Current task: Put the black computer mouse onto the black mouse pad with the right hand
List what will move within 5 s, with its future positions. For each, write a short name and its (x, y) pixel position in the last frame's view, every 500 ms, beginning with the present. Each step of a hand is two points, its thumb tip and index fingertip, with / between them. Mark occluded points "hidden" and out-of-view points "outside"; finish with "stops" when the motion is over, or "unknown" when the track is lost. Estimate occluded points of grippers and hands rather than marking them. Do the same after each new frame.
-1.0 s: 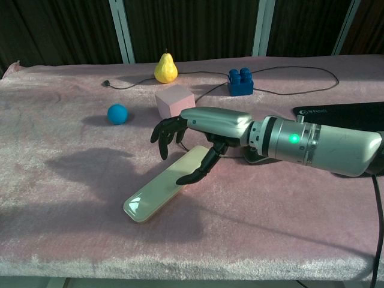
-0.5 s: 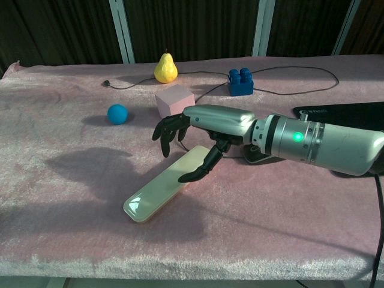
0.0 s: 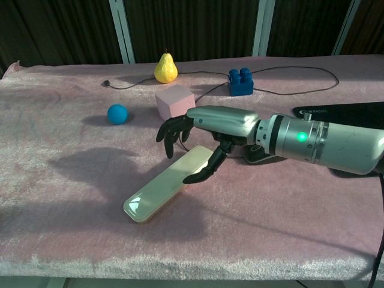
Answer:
black computer mouse: (269, 149) (269, 149) (269, 149) (270, 149) (271, 148) (272, 148) (286, 126) (353, 118) (383, 133) stops
five-fingered robot hand: (184, 182)/(170, 158) (228, 160)/(212, 136) (255, 152)/(238, 125) (269, 157)/(247, 124) (271, 158)/(252, 128) (271, 163)/(260, 137) (284, 142)/(277, 116) (355, 133)/(345, 107) (383, 146)/(383, 121) (383, 138)/(370, 100) (383, 102)/(369, 68)

